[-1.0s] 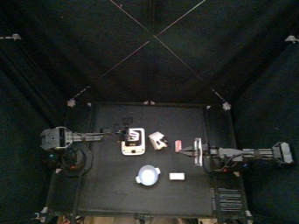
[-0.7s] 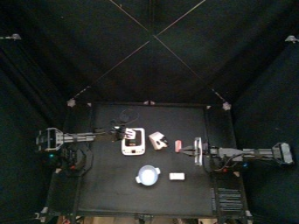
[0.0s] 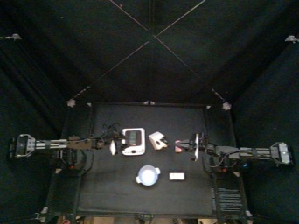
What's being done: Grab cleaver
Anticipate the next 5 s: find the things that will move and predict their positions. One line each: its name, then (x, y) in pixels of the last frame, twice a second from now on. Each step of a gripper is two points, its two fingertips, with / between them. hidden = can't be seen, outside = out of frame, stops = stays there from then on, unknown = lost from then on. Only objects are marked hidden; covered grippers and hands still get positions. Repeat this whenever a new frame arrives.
left gripper: (129, 144)/(128, 146) (127, 147)/(121, 157) (127, 149)/(123, 159) (126, 151)/(124, 160) stops
right gripper: (175, 145)/(175, 143) (171, 143)/(171, 141) (164, 147)/(165, 142) (160, 141)/(164, 138) (159, 140)/(164, 138) (160, 141)/(164, 138) (160, 143)/(166, 139) stops

